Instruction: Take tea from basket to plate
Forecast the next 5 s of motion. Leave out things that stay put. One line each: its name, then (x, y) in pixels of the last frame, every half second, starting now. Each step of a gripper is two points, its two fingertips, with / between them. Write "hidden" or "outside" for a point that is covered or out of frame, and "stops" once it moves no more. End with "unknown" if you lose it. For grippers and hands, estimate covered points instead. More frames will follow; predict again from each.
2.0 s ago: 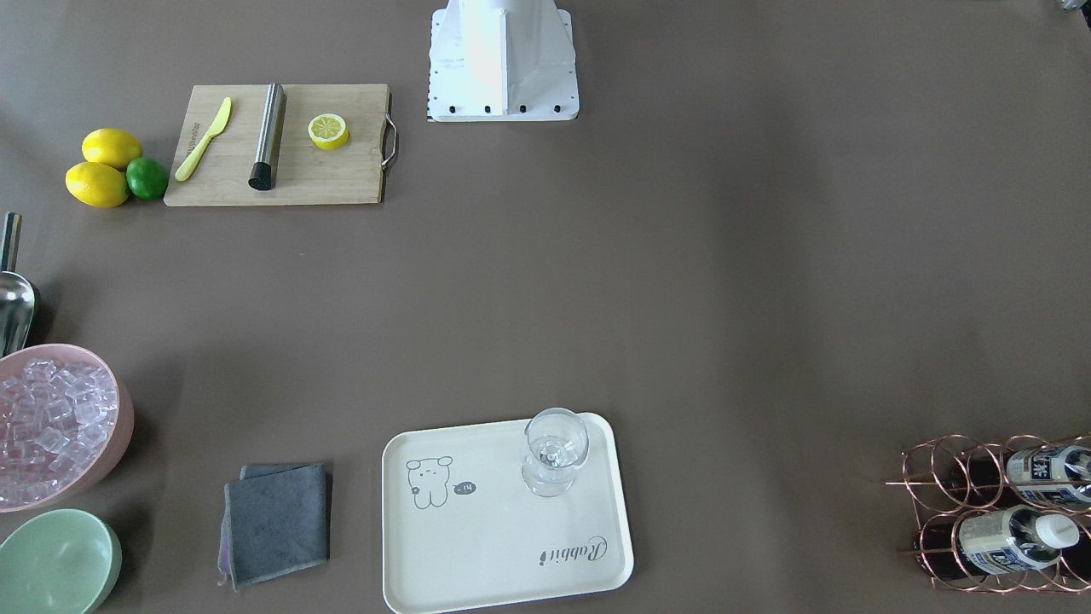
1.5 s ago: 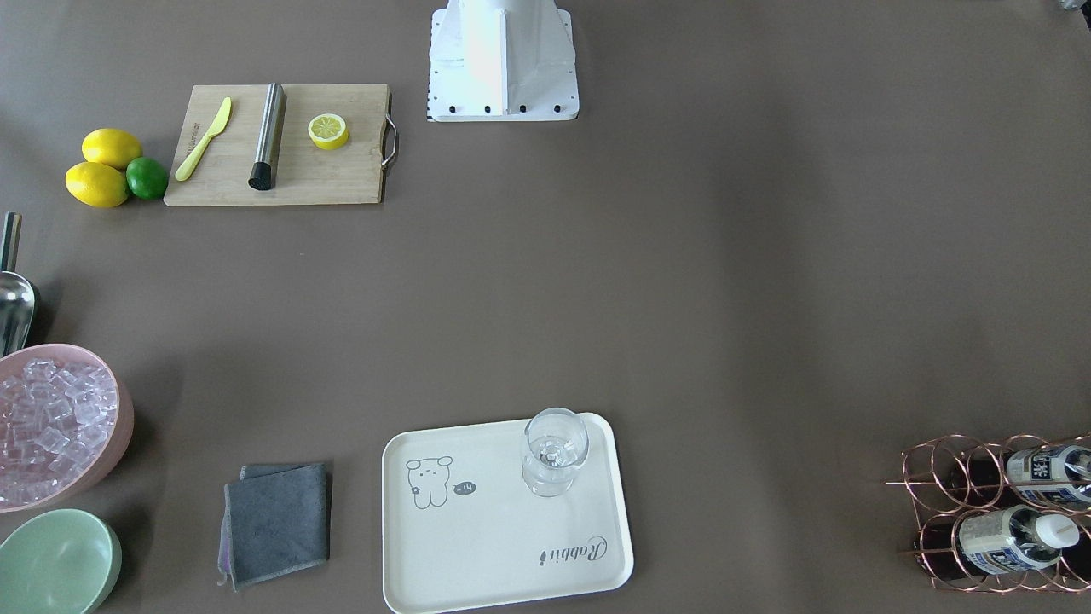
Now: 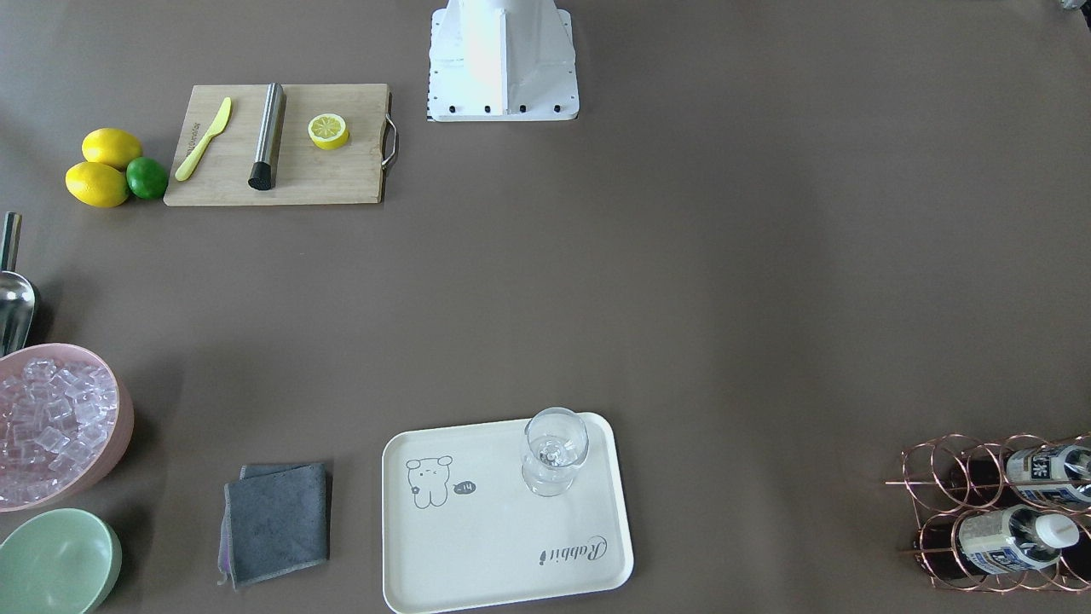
robot's right gripper: outside outside outside outside outside outside (125, 247)/(59, 291) (239, 215)/(184, 275) (269, 218)/(219, 277) (300, 222)/(252, 280) (311, 217)/(264, 276)

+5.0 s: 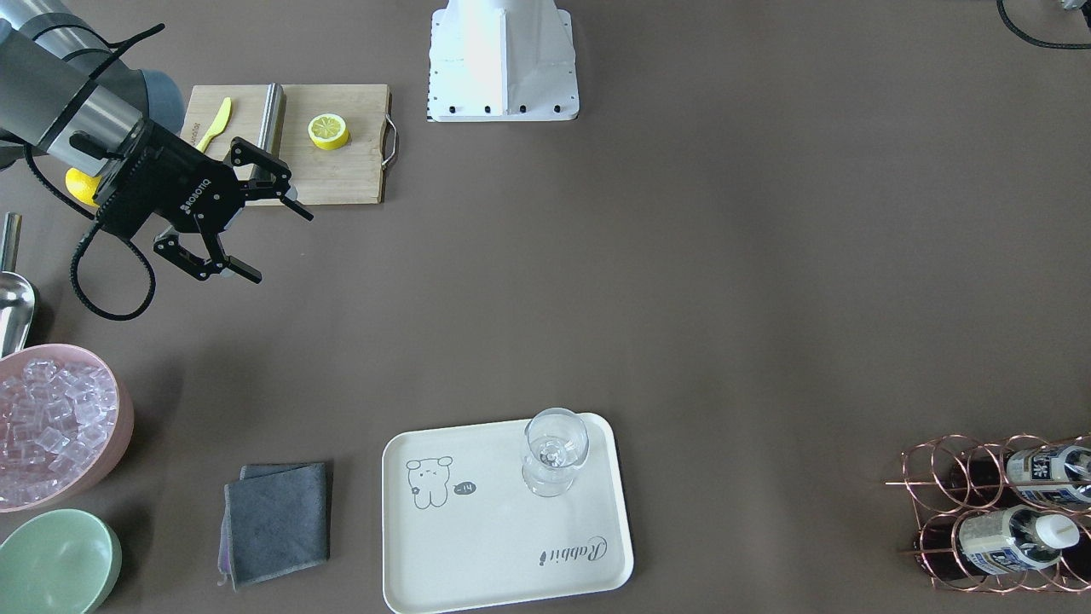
copper wire basket: (1026, 512) (1022, 473) (1017, 435) (1008, 396) (927, 335) (845, 274) (764, 232) (684, 222) (617, 217) (562, 218) (512, 218)
tea bottle with white cap: (997, 542) (987, 507) (976, 472) (962, 435) (880, 375) (798, 315) (716, 274) (634, 263) (565, 257) (507, 256) (455, 256)
tea bottle with white cap: (1033, 474) (1028, 438) (1024, 401) (1015, 363) (932, 299) (848, 235) (767, 191) (687, 183) (619, 180) (561, 181) (508, 182)
tea bottle with white cap: hidden hidden hidden (1080, 440) (1008, 372) (935, 305) (859, 258) (777, 245) (707, 237) (647, 235) (593, 231)
robot's left gripper: outside outside outside outside outside (1003, 97)/(1012, 116) (845, 112)/(852, 131) (741, 96)/(746, 115) (645, 103)/(649, 122) (580, 119)/(585, 136) (518, 112)/(522, 130)
robot's right gripper: (310, 218)/(264, 276) (314, 210)/(268, 270) (319, 209)/(274, 268) (328, 202)/(285, 261) (334, 198)/(291, 258) (337, 199)/(296, 257) (332, 202)/(290, 258) (328, 213)/(285, 267) (323, 221)/(278, 274) (318, 233)/(272, 285) (310, 236)/(263, 288)

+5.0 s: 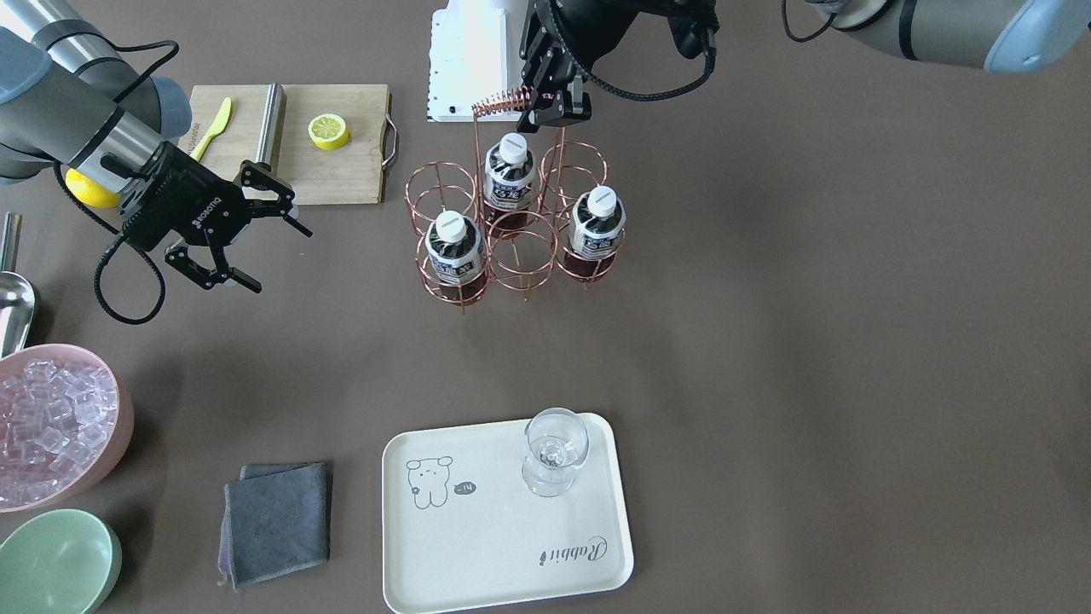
copper wire basket: (511, 218) (513, 213) (504, 211) (491, 211) (478, 211) stops
tea bottle with white cap: (455, 256) (454, 253) (445, 251) (433, 248) (421, 246) (418, 239) stops
tea bottle with white cap: (508, 182) (505, 181) (497, 181) (486, 181) (474, 181) stops
tea bottle with white cap: (593, 232) (591, 226) (580, 226) (566, 229) (551, 232) stops
robot's left gripper: (521, 113)/(525, 131) (499, 105)/(503, 121) (490, 105)/(494, 121) (488, 116)/(492, 131) (494, 127)/(498, 142) (495, 128)/(498, 142) (476, 115)/(478, 130) stops
robot's right gripper: (310, 236)/(264, 288) (302, 246)/(254, 297) (311, 258)/(261, 307) (327, 258)/(277, 306) (333, 258)/(284, 306) (341, 252)/(291, 301) (351, 210)/(304, 266) (369, 169)/(324, 230) (414, 158)/(370, 216) (432, 168)/(386, 219) (432, 176)/(385, 224)

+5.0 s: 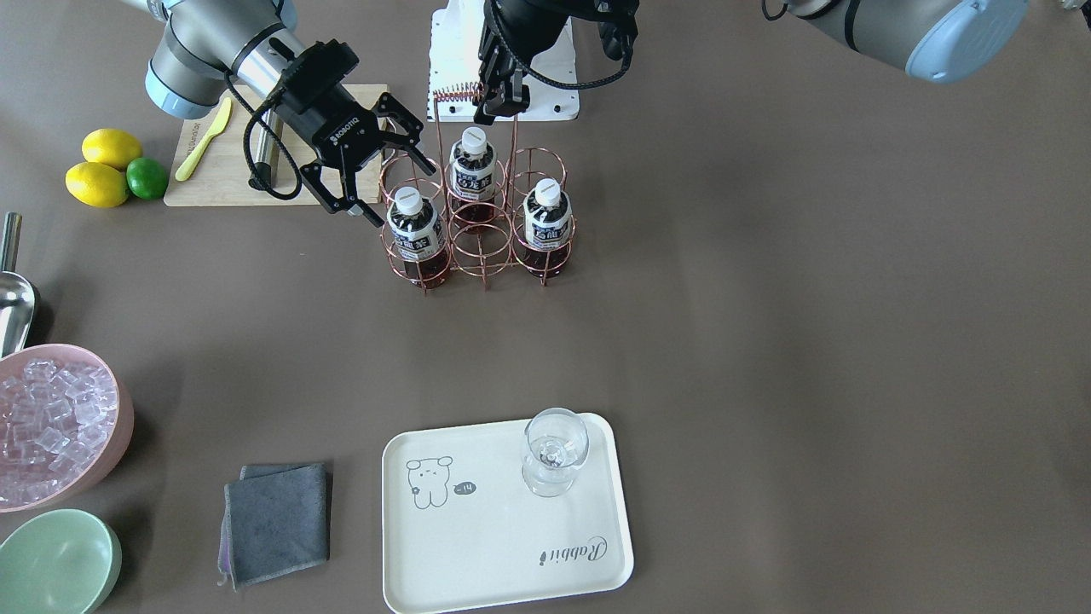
tea bottle with white cap: (416, 235) (416, 235) (416, 235) (415, 235) (411, 232) (398, 217) (384, 202) (355, 237) (338, 316) (347, 404) (355, 491)
robot's right gripper: (432, 175)/(385, 223) (434, 182)/(388, 226) (432, 189)/(390, 229) (429, 200)/(399, 228) (424, 204)/(404, 223) (411, 194)/(391, 212) (395, 150)/(372, 170) (354, 170)/(326, 191) (304, 307)/(271, 325) (269, 465)/(230, 480) (324, 515)/(286, 526)

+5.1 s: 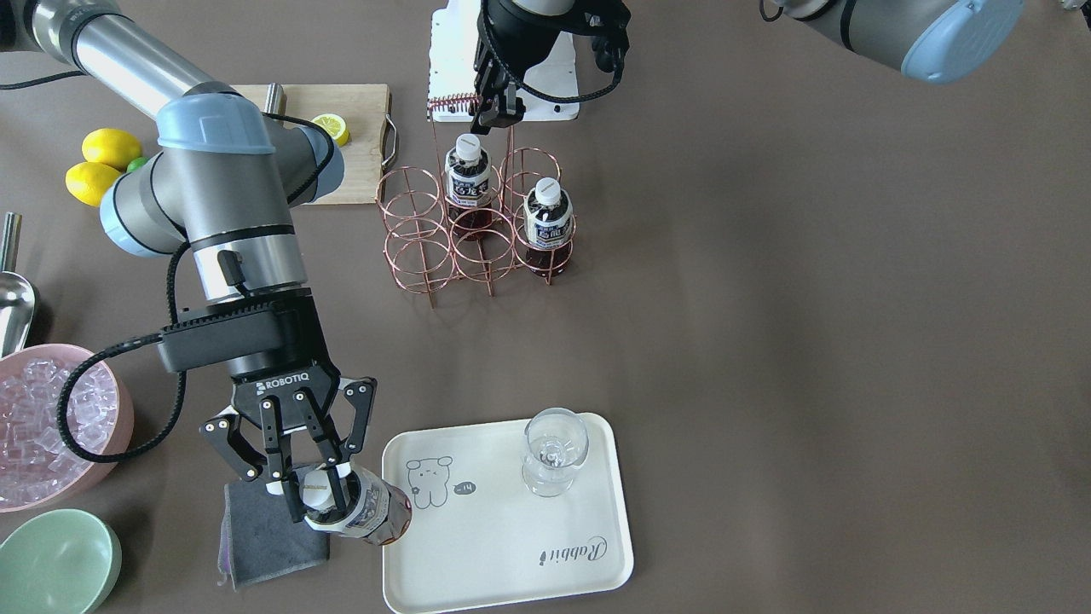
copper wire basket: (476, 211) (491, 210) (507, 209) (555, 217) (671, 244) (787, 272) (930, 297) (987, 322) (1001, 354) (1019, 373) (1003, 369)
tea bottle with white cap: (356, 507) (375, 500) (394, 494) (409, 490) (415, 492) stops
tea bottle with white cap: (469, 184) (487, 183) (506, 182) (555, 189) (672, 214) (788, 240) (933, 262) (991, 287) (1006, 320) (1026, 340) (1005, 334)
tea bottle with white cap: (547, 227) (566, 231) (584, 234) (635, 247) (755, 277) (874, 307) (1015, 333) (1063, 360) (1067, 397) (1082, 418) (1069, 407)
robot's left gripper: (476, 120)/(478, 134) (476, 120)/(478, 134) (490, 110)/(492, 124) (572, 115)/(576, 132) (730, 128)/(736, 146) (891, 153)/(897, 171) (1089, 181)/outside outside outside outside outside
robot's right gripper: (339, 509)/(301, 520) (392, 492)/(358, 500) (403, 487)/(371, 494) (405, 485)/(373, 492) (422, 470)/(360, 484) (433, 446)/(340, 471) (318, 437)/(219, 473) (154, 391)/(67, 426) (62, 352)/outside outside outside

